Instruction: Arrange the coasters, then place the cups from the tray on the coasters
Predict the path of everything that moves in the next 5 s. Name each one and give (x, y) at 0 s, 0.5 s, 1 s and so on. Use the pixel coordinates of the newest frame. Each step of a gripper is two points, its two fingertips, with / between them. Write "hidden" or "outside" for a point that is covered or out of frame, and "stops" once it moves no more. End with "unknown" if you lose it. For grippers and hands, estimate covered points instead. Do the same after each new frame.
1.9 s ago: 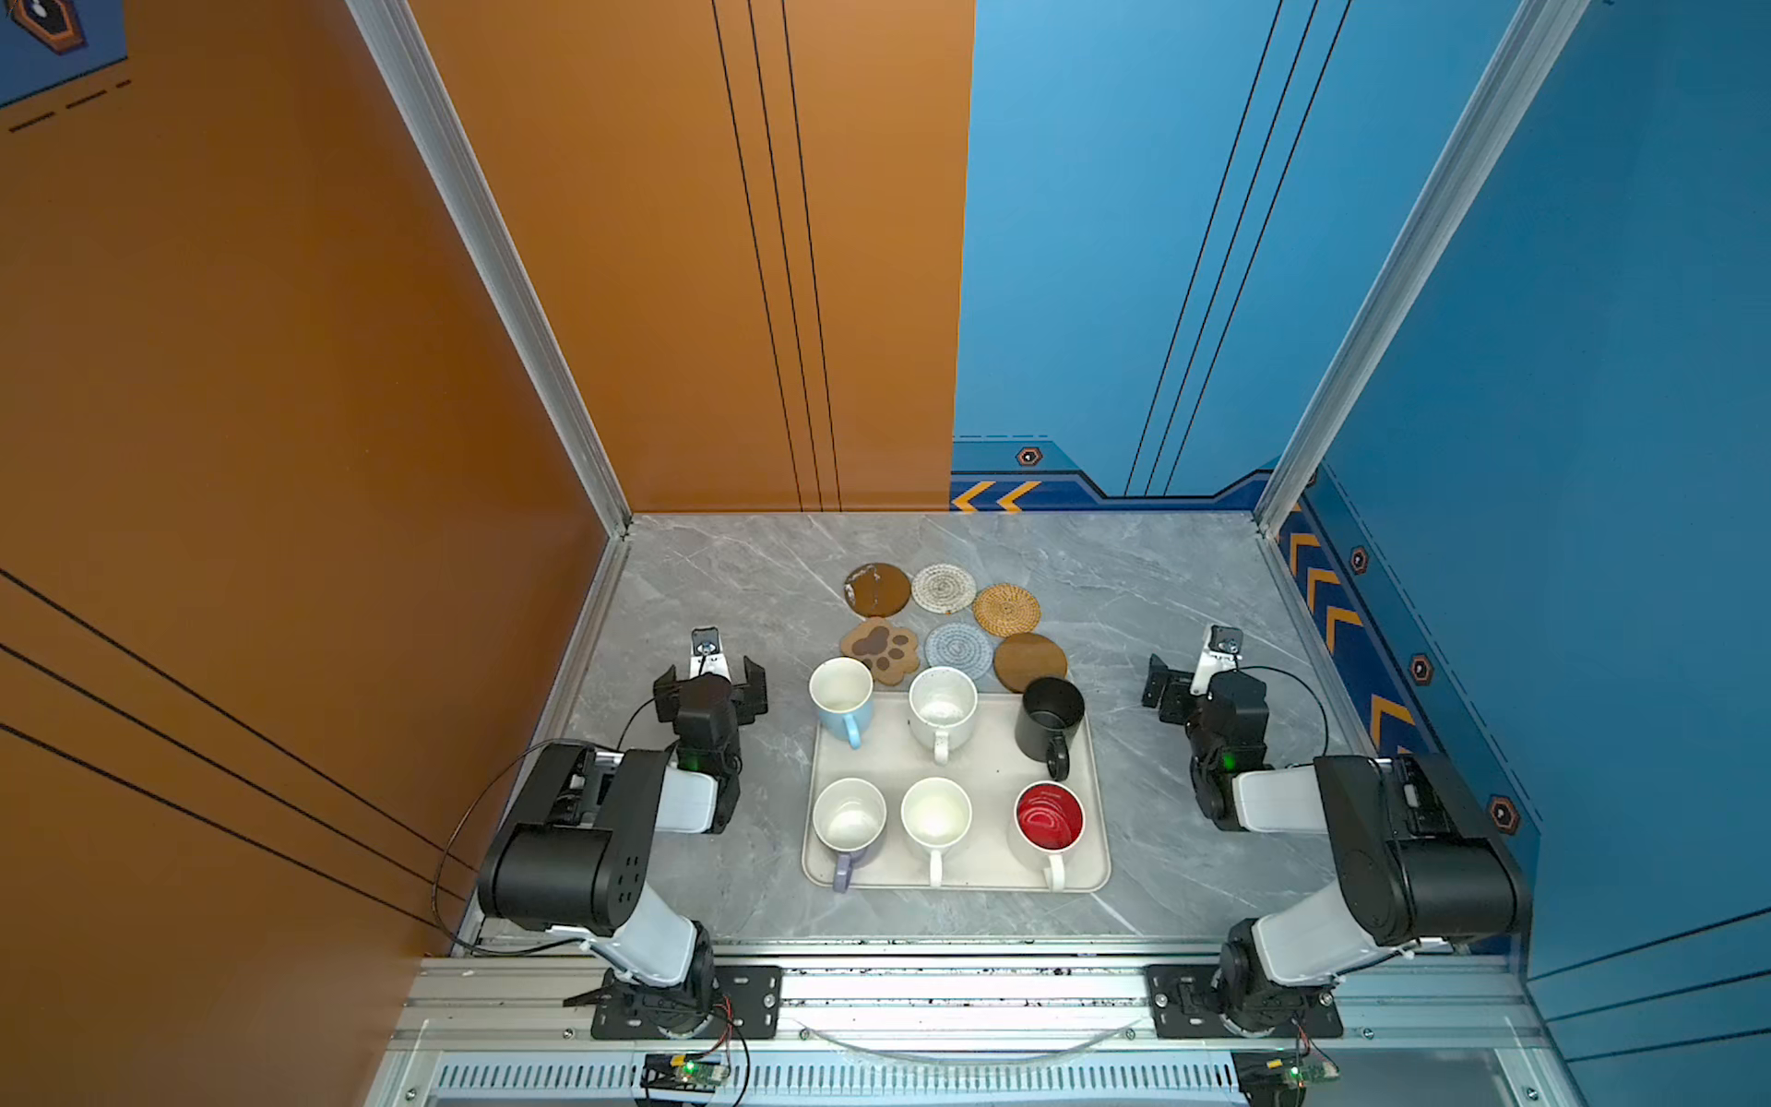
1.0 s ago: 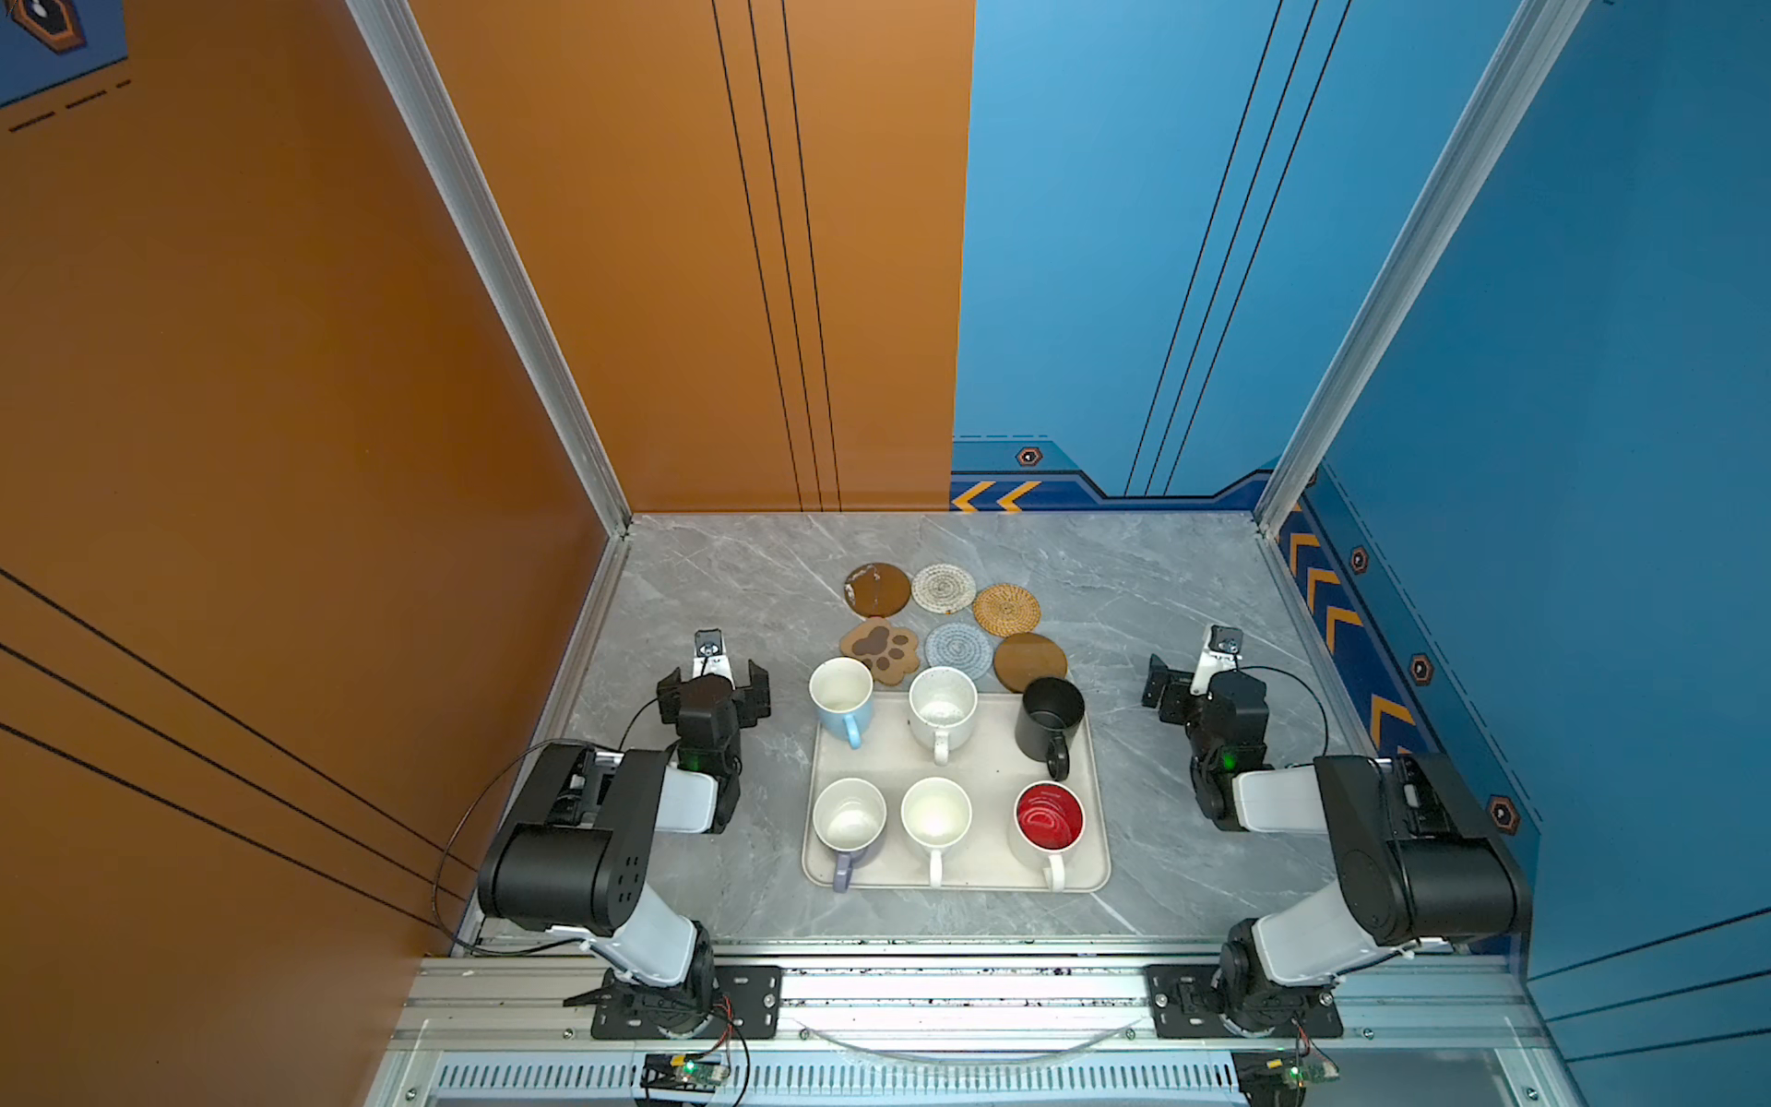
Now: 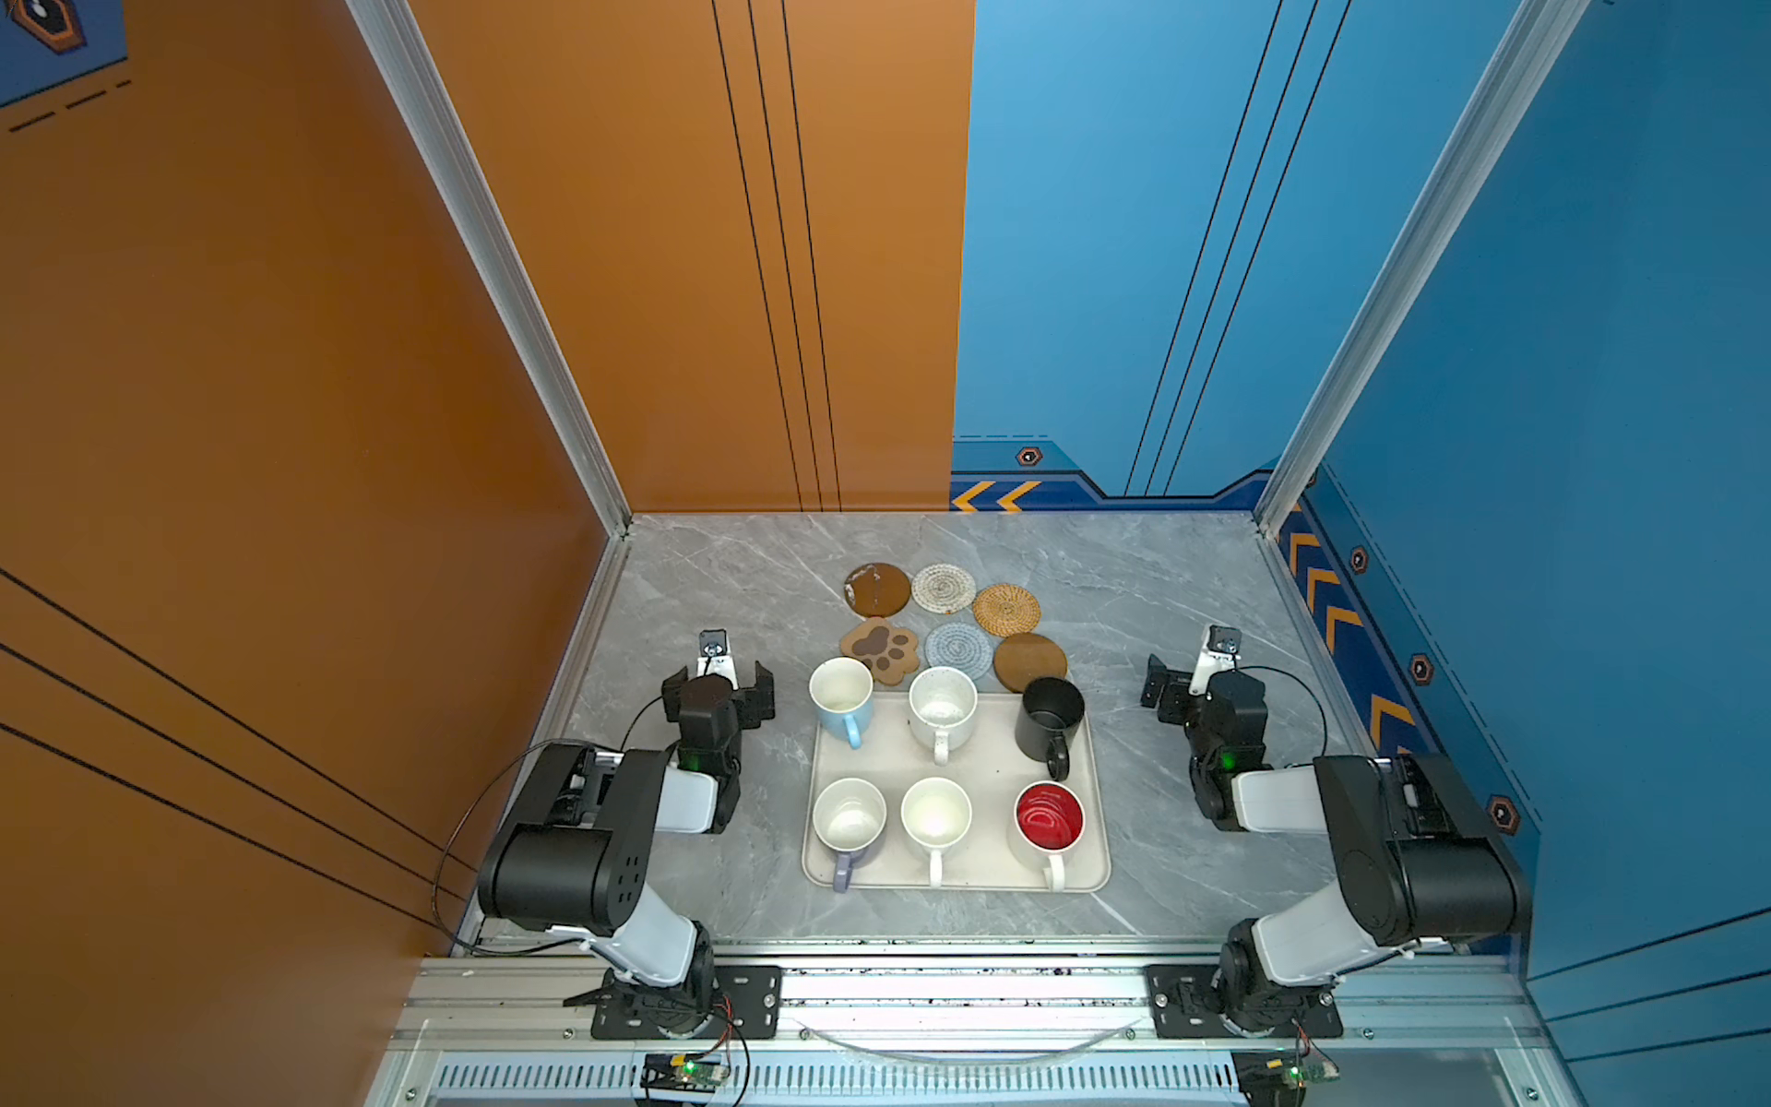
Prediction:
plain brown wooden coaster: (1029, 661) (1029, 661) (1029, 661) (1029, 661) (1029, 661) (1029, 661) (1030, 661) (1037, 661) (1057, 660) (1083, 658) (1102, 656)
robot's left gripper: (689, 671)/(756, 666) (689, 642)/(761, 639) (709, 622)/(782, 617) (769, 653)/(833, 649) (773, 657)/(837, 654) (770, 658)/(835, 655) (760, 660)/(828, 657) stops
robot's right gripper: (1156, 660)/(1223, 670) (1168, 632)/(1240, 643) (1150, 572)/(1215, 579) (1027, 607)/(1062, 603) (993, 648)/(999, 646) (987, 669)/(988, 669) (983, 668)/(984, 668) (994, 666)/(995, 666) (1011, 663)/(1012, 663) (1043, 664)/(1044, 664) (1062, 663)/(1062, 663)

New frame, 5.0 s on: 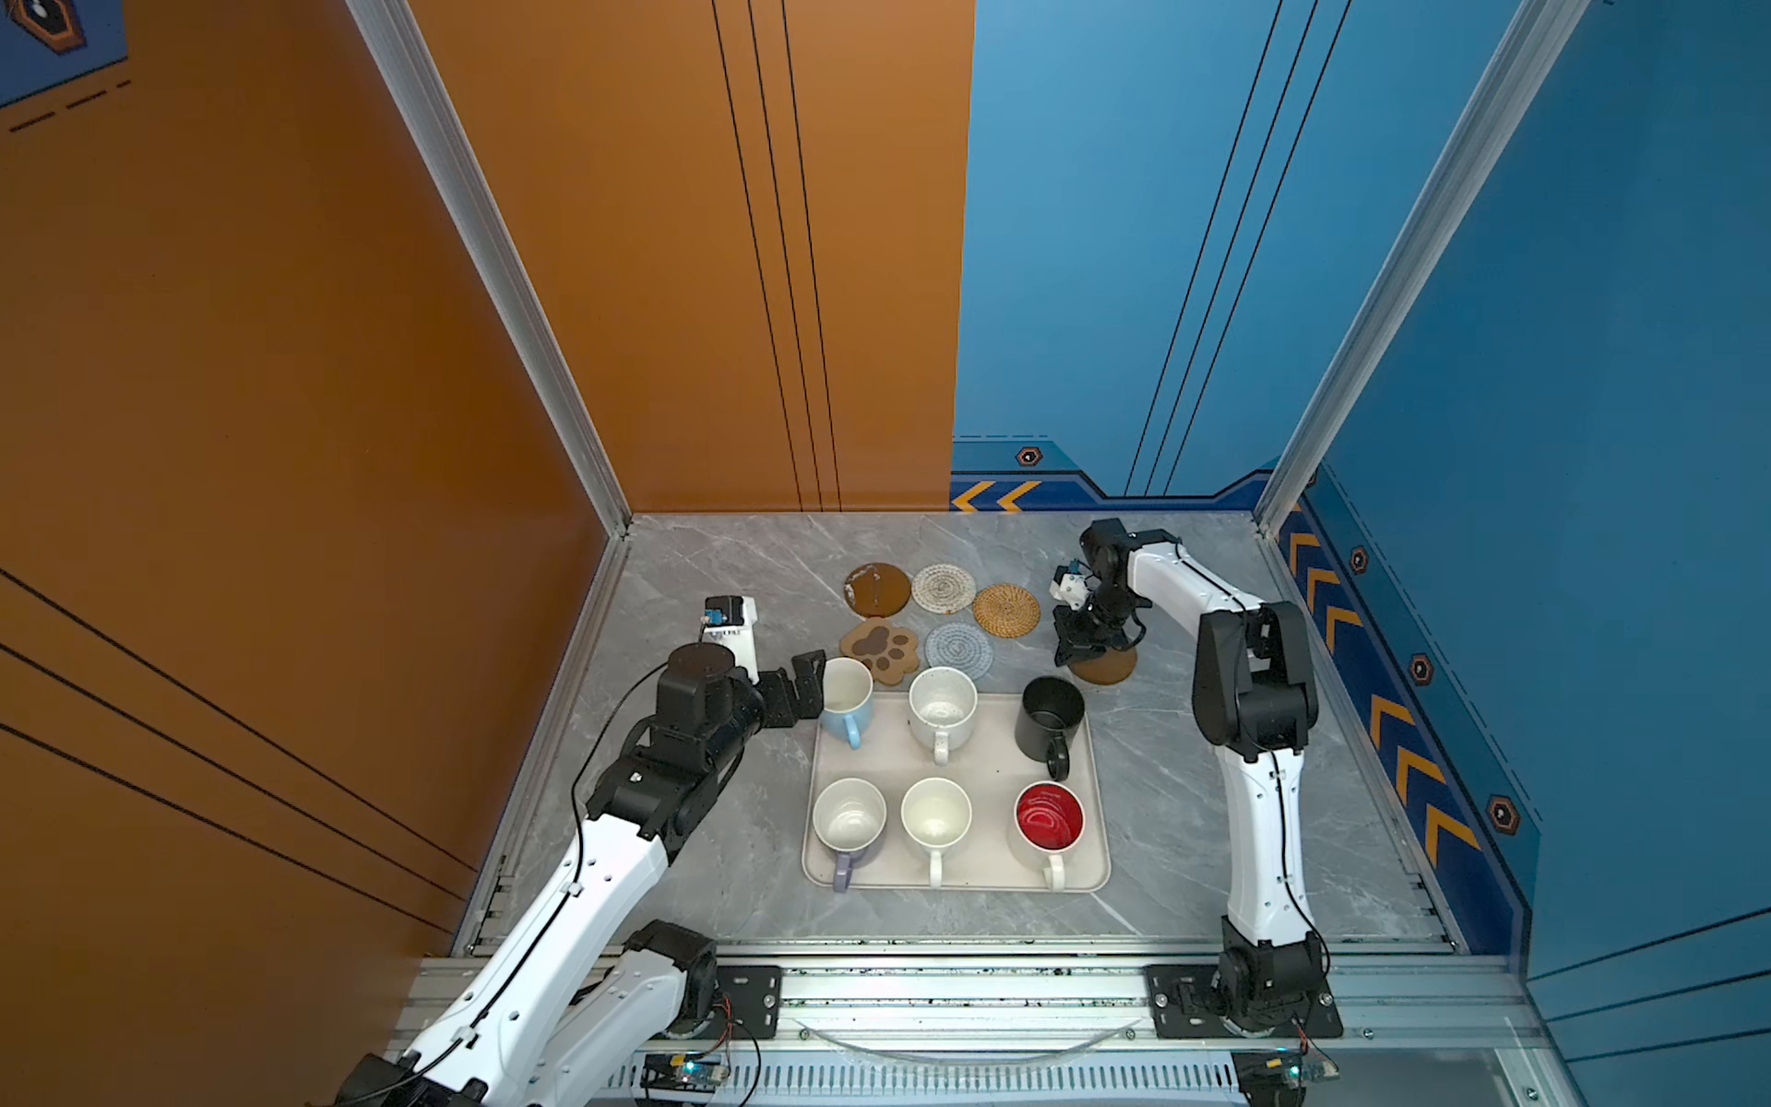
plain brown wooden coaster: (1101, 656) (1116, 654) (1129, 653) stops
blue-grey woven coaster: (957, 650) (957, 650) (957, 650) (957, 650) (957, 650) (957, 650) (957, 650) (977, 652) (1009, 652) (1043, 648) (1059, 648)
robot's right gripper: (1061, 663)/(1061, 663) (1078, 661)/(1079, 662) (1090, 660)/(1091, 660) (1099, 659)/(1099, 659) (1057, 618)/(1057, 618) (1014, 612)/(1015, 612) (968, 635)/(969, 635) (979, 653)/(980, 653) (1028, 650)/(1029, 650) (1054, 649)/(1055, 649) (1072, 647)/(1072, 647)

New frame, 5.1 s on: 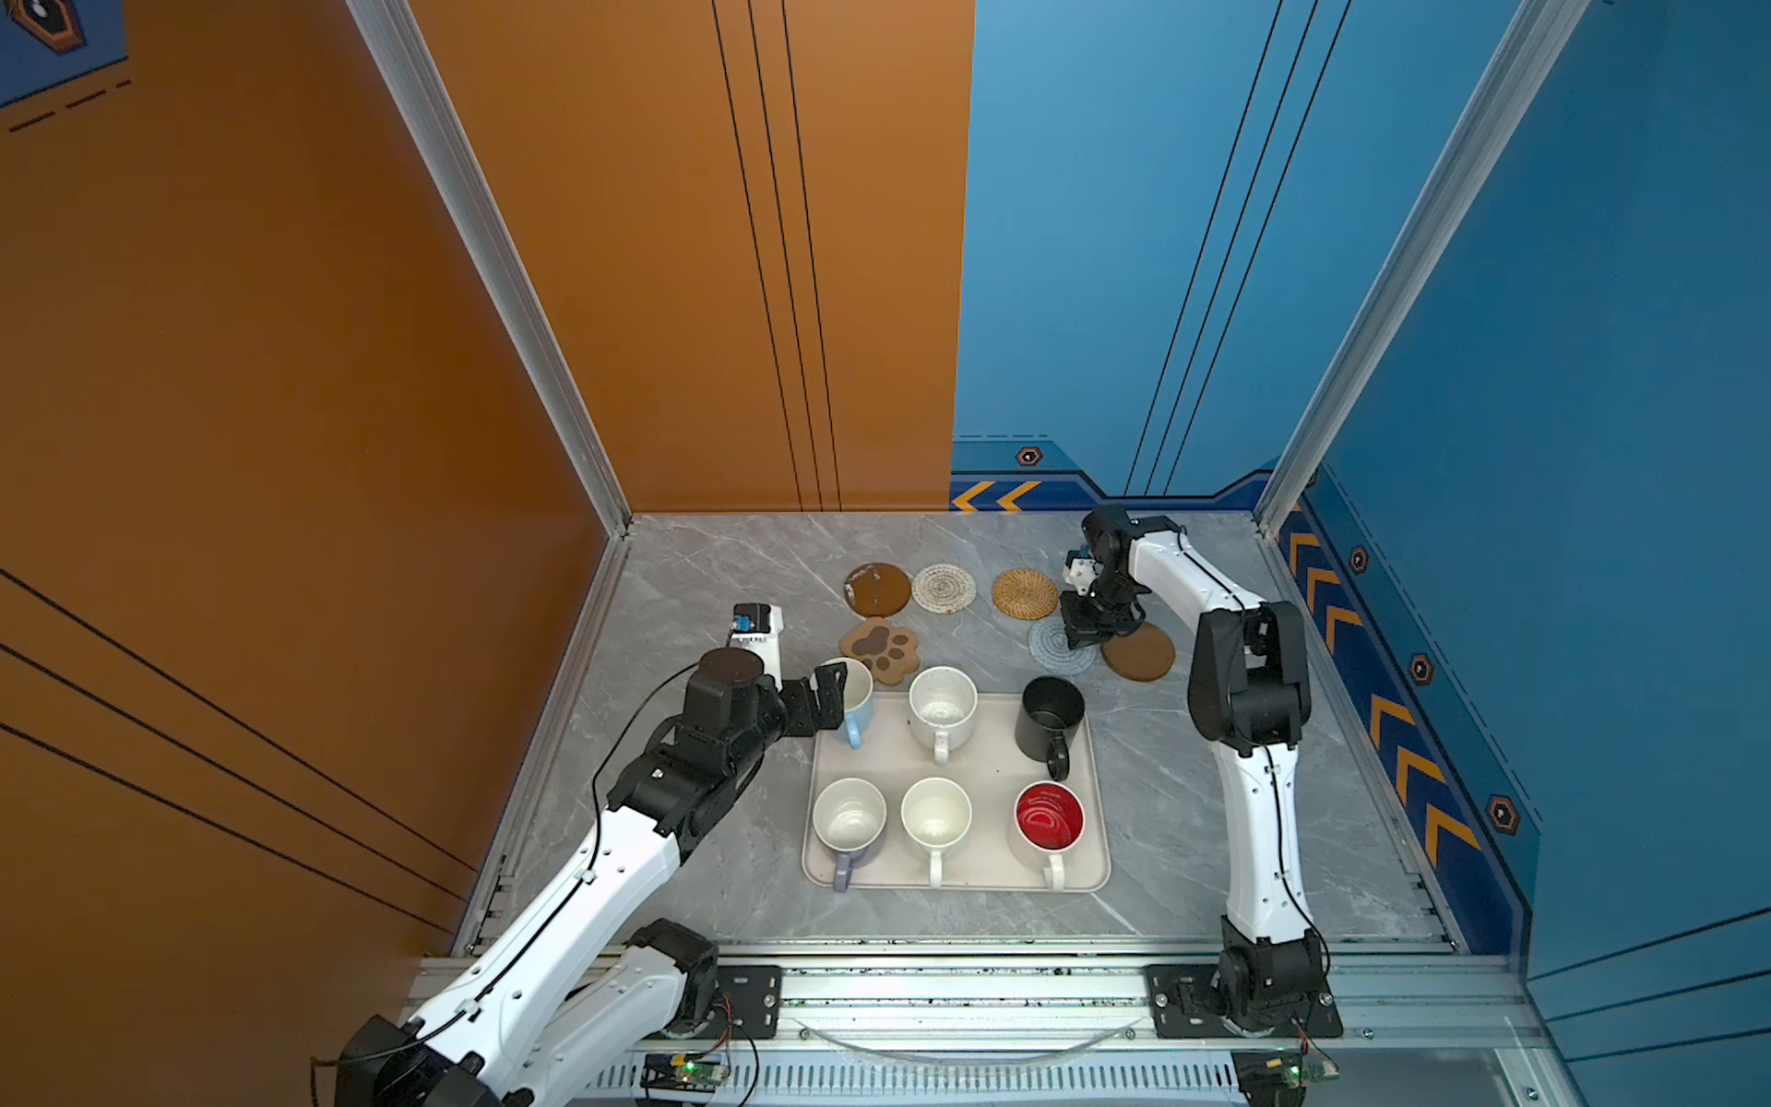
tan wicker coaster: (1024, 595) (1024, 595) (1024, 595) (1024, 595) (1021, 596) (1013, 599) (1008, 610) (1004, 627) (1000, 639) (997, 648) (999, 657)
robot's right gripper: (1074, 646)/(1075, 646) (1080, 649)/(1081, 649) (1064, 617)/(1065, 616) (1032, 599)/(1032, 599) (1028, 596)/(1029, 596) (1014, 600)/(1014, 601) (1010, 619)/(1011, 619) (1007, 637)/(1008, 637) (1007, 643)/(1007, 643) (1002, 656)/(1003, 656) (1006, 663)/(1006, 663)

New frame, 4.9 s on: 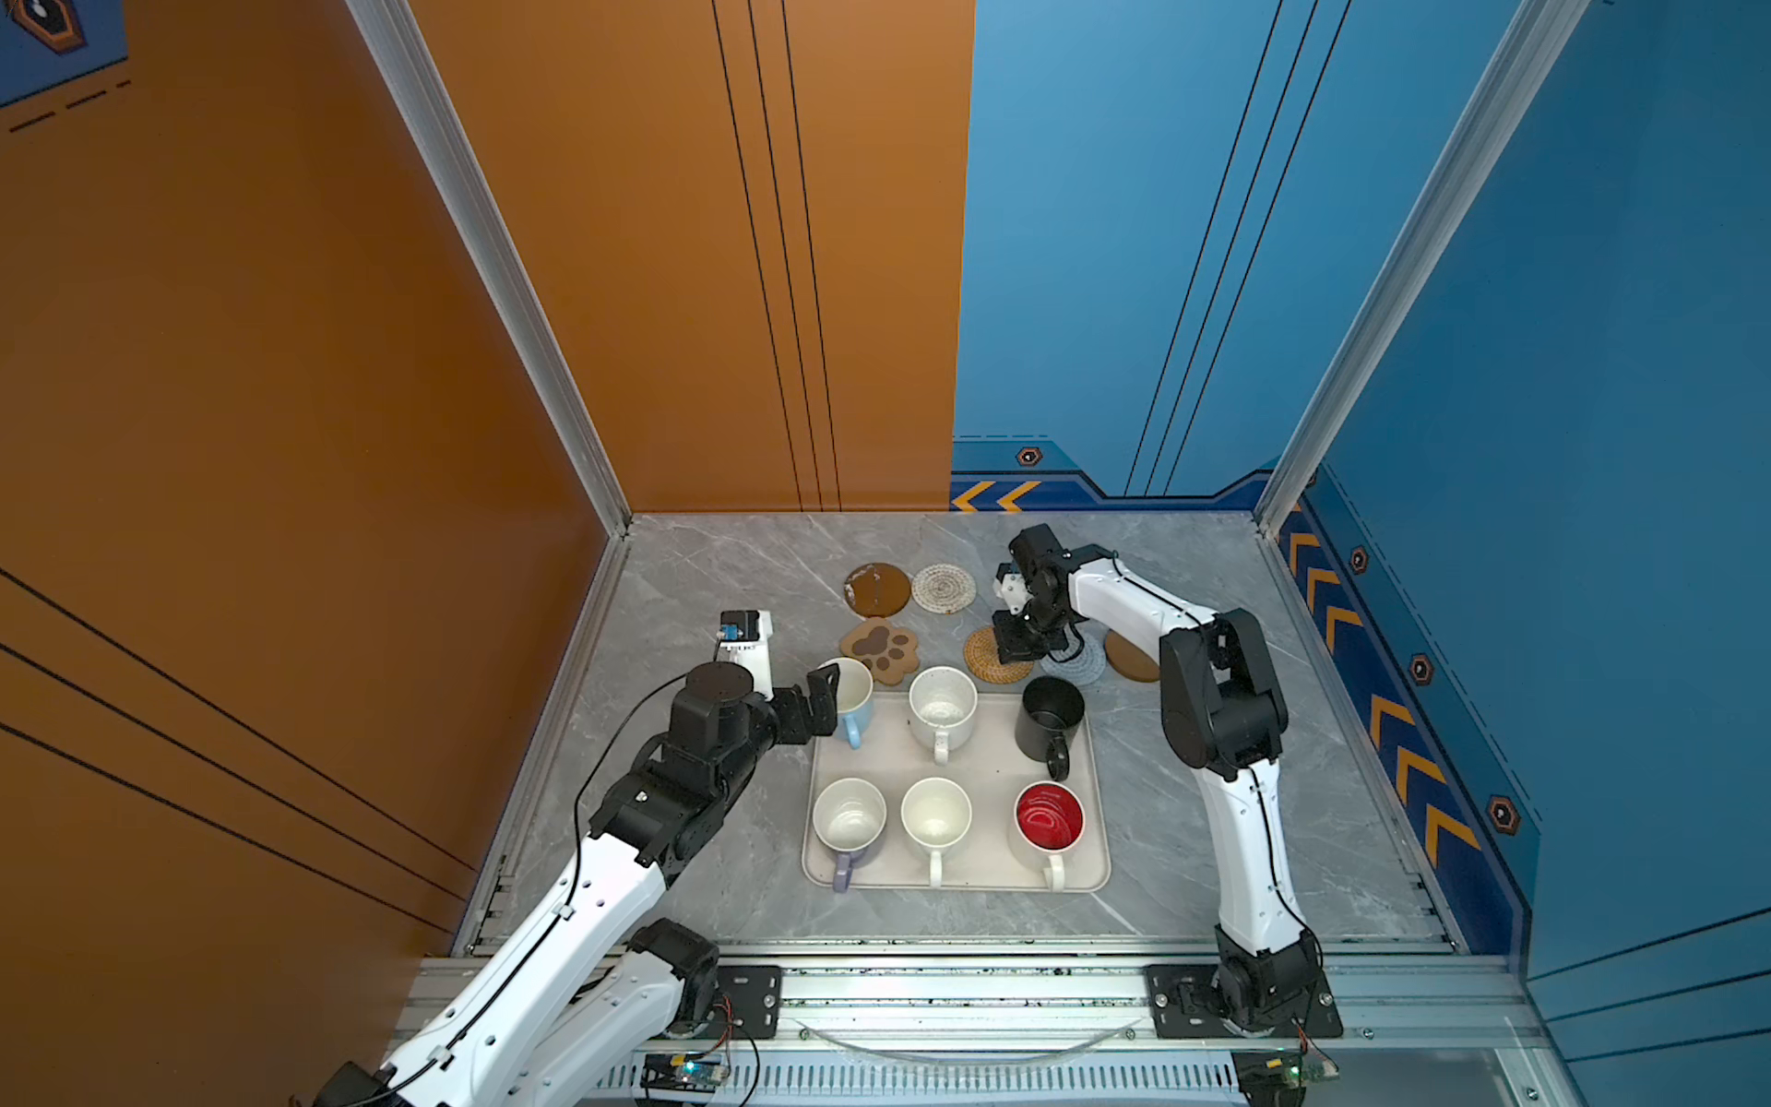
robot's left gripper: (767, 670)/(838, 670) (768, 671)/(839, 671) (778, 676)/(848, 677) (782, 675)/(852, 677) (782, 673)/(852, 675) (778, 671)/(849, 673) (777, 670)/(848, 672) (774, 669)/(846, 670) (778, 661)/(848, 664) (838, 556)/(888, 561) (860, 591)/(879, 595)
robot's right gripper: (1004, 662)/(1005, 661) (1030, 650)/(1030, 650) (1076, 669)/(1077, 669) (1077, 659)/(1078, 659) (1035, 653)/(1036, 653) (1011, 663)/(1011, 663) (1003, 649)/(1004, 649) (1009, 640)/(1009, 640) (1007, 618)/(1007, 618) (1027, 618)/(1028, 618) (1042, 628)/(1043, 628)

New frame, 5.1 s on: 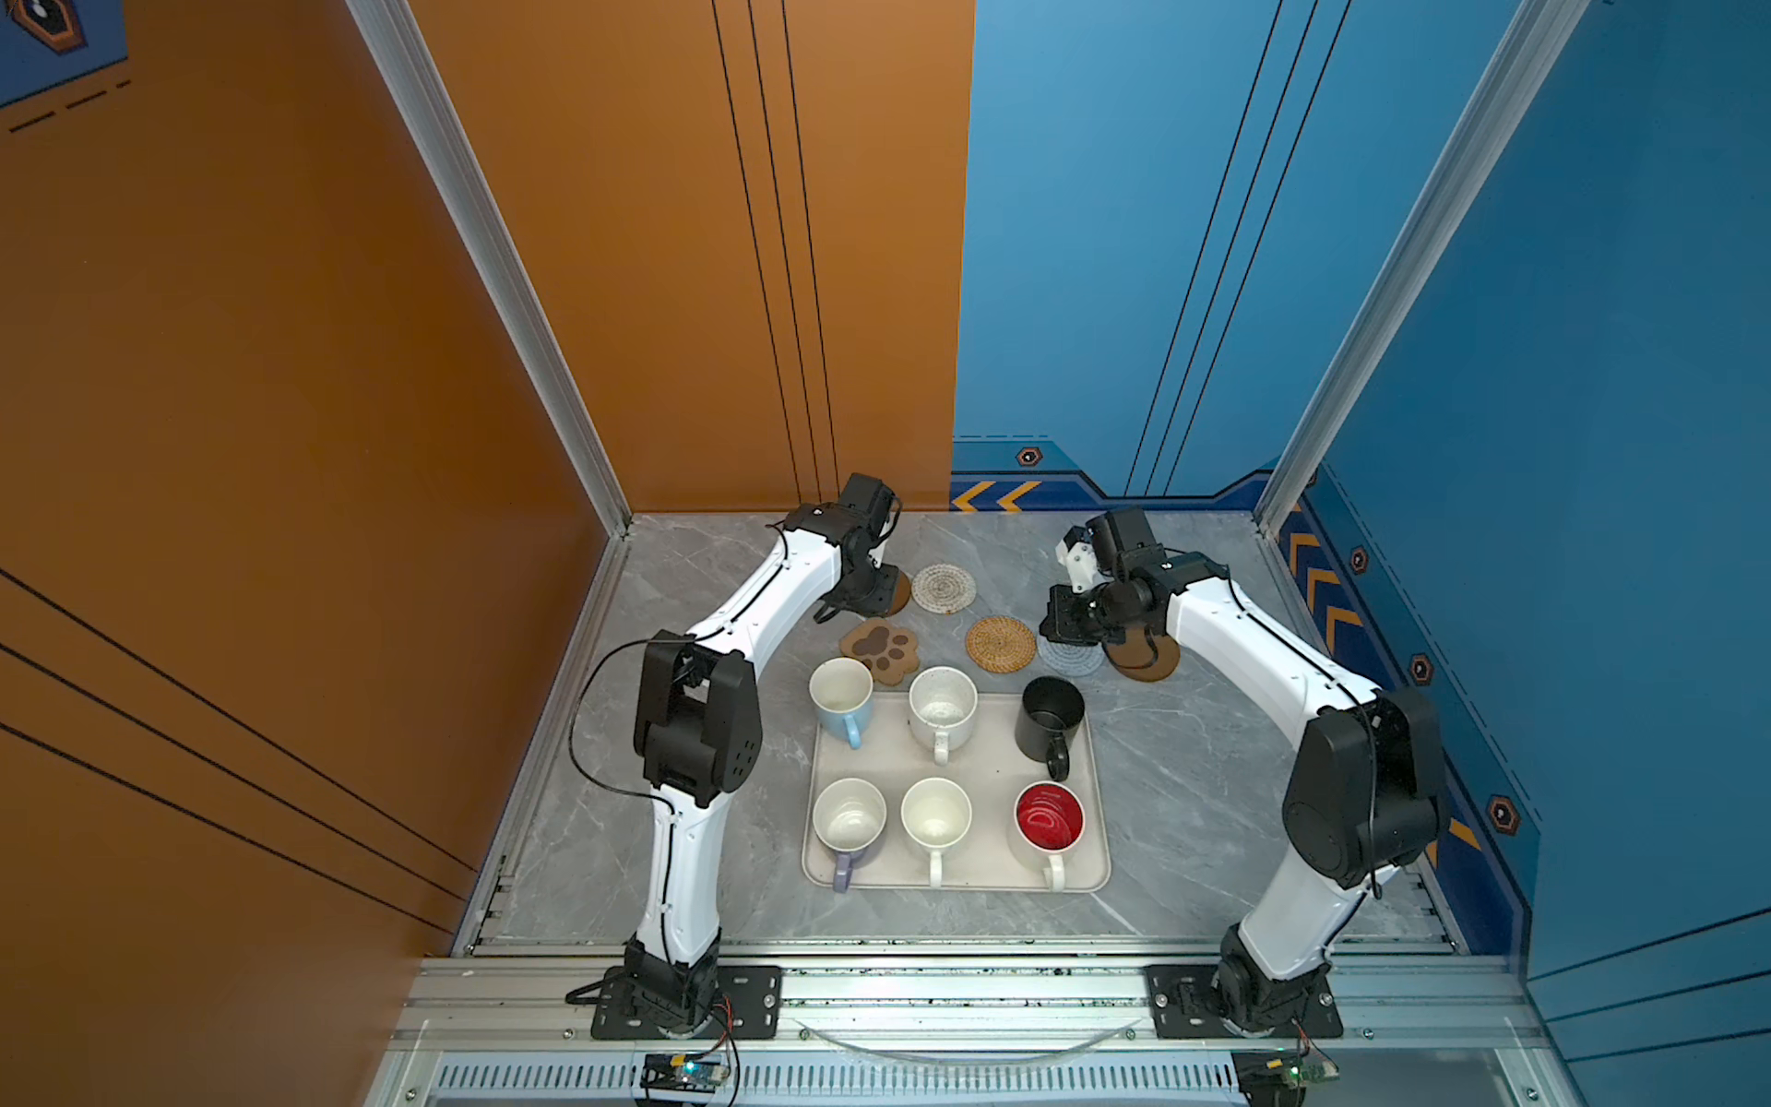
robot's left gripper: (861, 601)/(877, 604) (875, 637)/(881, 639) (881, 644)/(885, 644) (892, 648)/(897, 650) (906, 646)/(910, 647) (920, 642)/(924, 643) (922, 642)/(926, 643) (929, 642)/(933, 642) (939, 610)/(944, 610) (946, 583)/(947, 583) (946, 573)/(947, 572)

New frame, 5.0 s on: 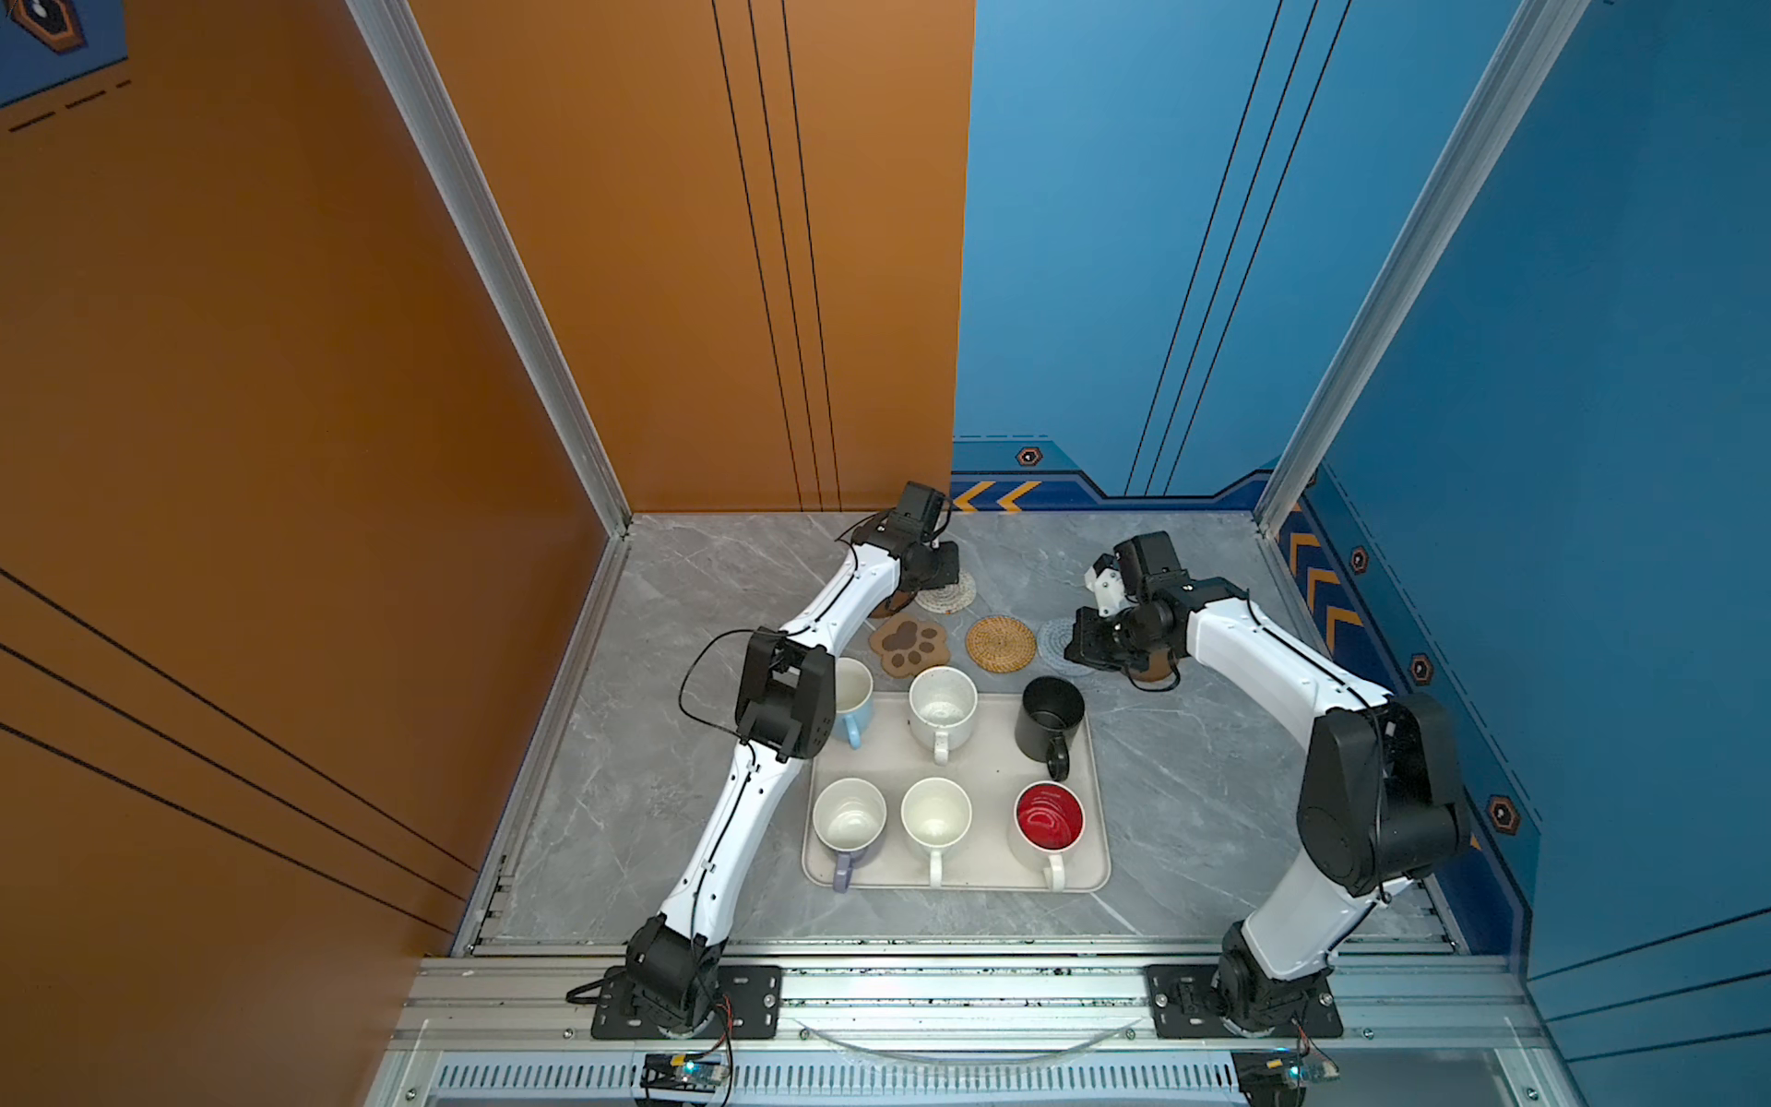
white woven coaster: (944, 587) (944, 587) (936, 587) (910, 587) (881, 591) (855, 602) (838, 614) (836, 623) (844, 628) stops
glossy dark brown coaster: (877, 589) (877, 589) (873, 589) (850, 589) (820, 589) (793, 589) (775, 589) stops
robot's left gripper: (945, 574)/(947, 573) (939, 578)/(941, 578) (928, 579)/(930, 579) (897, 582)/(898, 581) (869, 587)/(870, 587) (837, 597)/(838, 597) (826, 610)/(827, 609) (824, 621)/(825, 620) (833, 627)/(834, 627) stops
robot's right gripper: (1068, 655)/(1069, 655) (1070, 657)/(1071, 657) (1075, 655)/(1075, 655) (1073, 656)/(1074, 656) (1073, 658)/(1074, 658) (1069, 658)/(1070, 658) (1059, 650)/(1059, 650) (1012, 596)/(1013, 596) (938, 612)/(939, 612) (922, 631)/(923, 631) (916, 651)/(916, 651)

